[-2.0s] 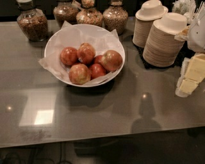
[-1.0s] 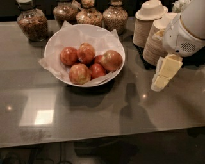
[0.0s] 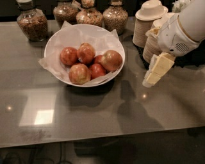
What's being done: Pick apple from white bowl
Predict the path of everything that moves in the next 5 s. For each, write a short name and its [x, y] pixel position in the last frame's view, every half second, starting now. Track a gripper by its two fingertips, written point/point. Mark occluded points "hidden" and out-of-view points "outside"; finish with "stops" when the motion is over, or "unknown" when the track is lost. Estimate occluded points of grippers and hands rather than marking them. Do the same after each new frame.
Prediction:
red-yellow apple: [112, 61] [112, 61] [112, 61] [112, 61] [111, 61] [110, 57] [109, 54] [106, 52] stops
mottled red apple: [69, 56] [69, 56] [69, 56] [69, 56] [69, 56] [67, 57] [65, 57] stops
large pink-yellow apple: [80, 74] [80, 74] [80, 74] [80, 74] [80, 74] [82, 74] [85, 73] [87, 71] stops
robot gripper with yellow fingers: [145, 85]/[147, 34] [138, 74]/[142, 26] [130, 66]/[134, 24] [123, 62]/[126, 24] [121, 62]/[123, 23] [112, 58]/[113, 32] [103, 53]/[104, 41] [99, 51]/[100, 39] [99, 53]/[100, 36] [104, 58]/[104, 27] [107, 60]/[106, 25]

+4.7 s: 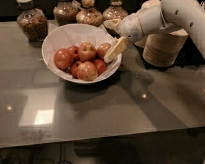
red-yellow apple: [106, 52] [106, 52] [106, 52] [106, 52] [106, 52] [105, 52] [105, 52] [105, 52] [104, 51] [103, 50] [103, 46]
robot gripper with yellow fingers: [106, 60]/[105, 23] [108, 60]/[106, 25] [110, 61]/[107, 27] [111, 61]/[108, 31] [109, 62]/[107, 34] [108, 63]/[106, 38] [107, 64]/[104, 41] [106, 63]/[102, 44] [105, 61]/[102, 45] [104, 61]/[101, 43] [105, 57]/[101, 38]

